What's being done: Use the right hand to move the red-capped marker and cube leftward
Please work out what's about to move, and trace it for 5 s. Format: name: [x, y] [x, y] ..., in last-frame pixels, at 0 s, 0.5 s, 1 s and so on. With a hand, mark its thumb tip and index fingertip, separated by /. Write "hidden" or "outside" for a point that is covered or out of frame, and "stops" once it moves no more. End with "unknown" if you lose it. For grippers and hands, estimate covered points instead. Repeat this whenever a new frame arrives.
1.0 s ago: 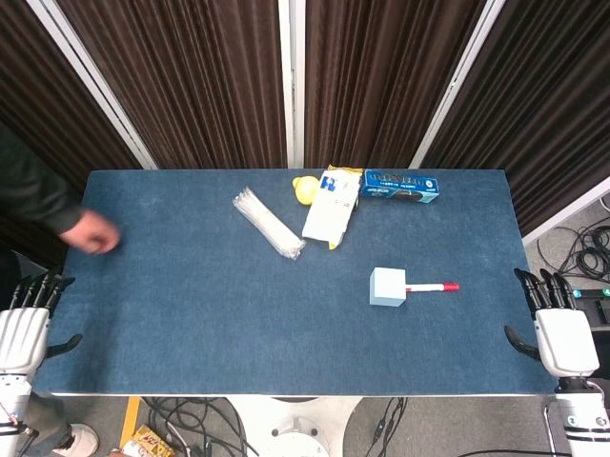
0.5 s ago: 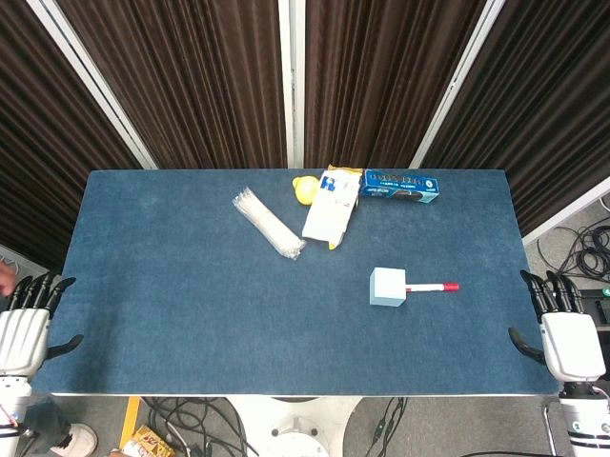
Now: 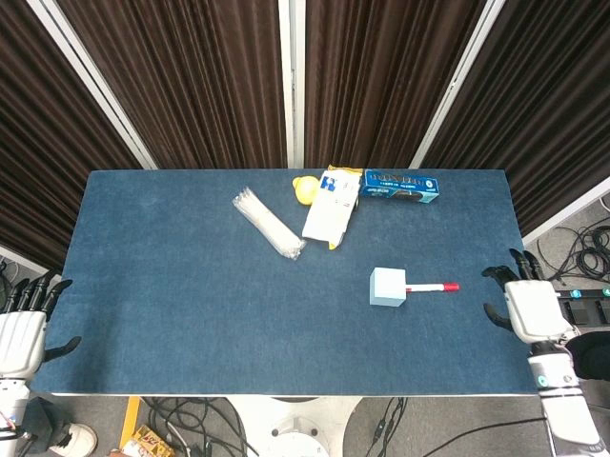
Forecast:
red-capped white marker: [431, 288] [431, 288] [431, 288] [433, 288] [422, 285] [389, 287] [364, 290] [324, 296] [321, 295] [382, 284] [393, 282]
light blue cube: [388, 287] [388, 287] [388, 287] [388, 287] [375, 287] [344, 291] [317, 296] [279, 302] [252, 305] stops
right robot hand: [485, 305]/[482, 273] [451, 296]/[445, 273] [433, 296]/[427, 278] [434, 293]/[429, 278] [426, 292]/[420, 276] [392, 293]/[385, 277] [367, 296]/[357, 281] [329, 302]/[317, 286] [327, 301]/[315, 283] [391, 290]/[378, 271] [404, 297]/[388, 263]

